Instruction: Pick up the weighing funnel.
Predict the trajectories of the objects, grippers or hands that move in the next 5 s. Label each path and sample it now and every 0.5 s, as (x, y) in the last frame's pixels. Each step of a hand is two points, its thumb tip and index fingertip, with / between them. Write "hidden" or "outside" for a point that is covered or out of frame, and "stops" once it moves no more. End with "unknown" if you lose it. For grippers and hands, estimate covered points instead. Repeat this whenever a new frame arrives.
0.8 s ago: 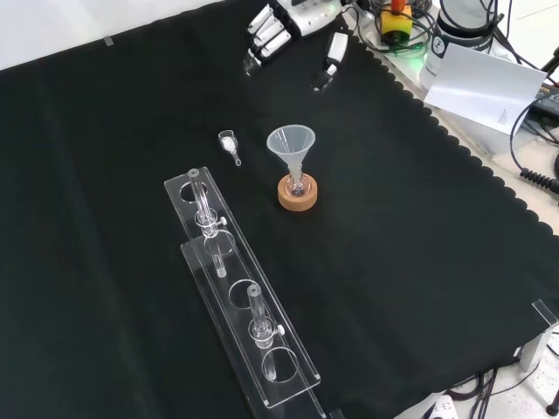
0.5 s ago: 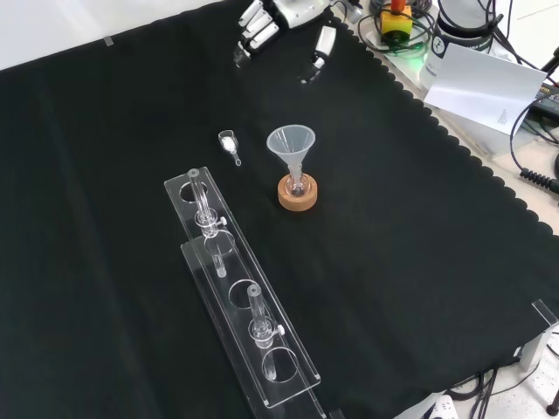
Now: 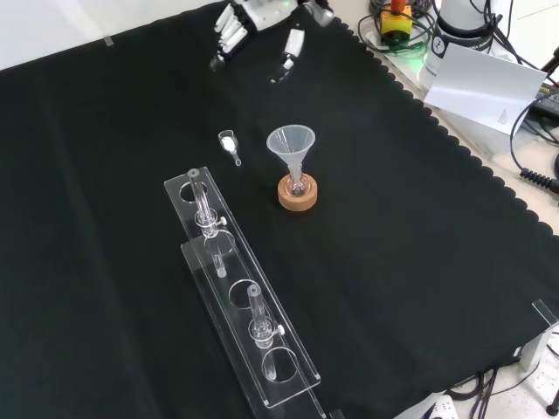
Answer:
white five-fingered robot hand: (273, 81)/(213, 70) (252, 86)/(195, 77) (248, 104)/(196, 99) (245, 117)/(195, 117) (245, 127)/(198, 127) (247, 133)/(202, 135) (246, 138)/(204, 140) (244, 142)/(205, 143) (244, 144)/(206, 146) stops

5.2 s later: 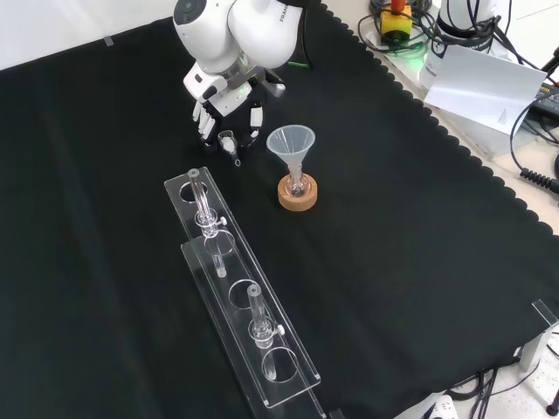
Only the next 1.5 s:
small glass weighing funnel with white powder: (230, 146) (229, 141) (227, 136) (226, 131)
white five-fingered robot hand: (242, 148)/(209, 149) (243, 142)/(209, 143) (243, 136)/(209, 136) (244, 130)/(210, 129)

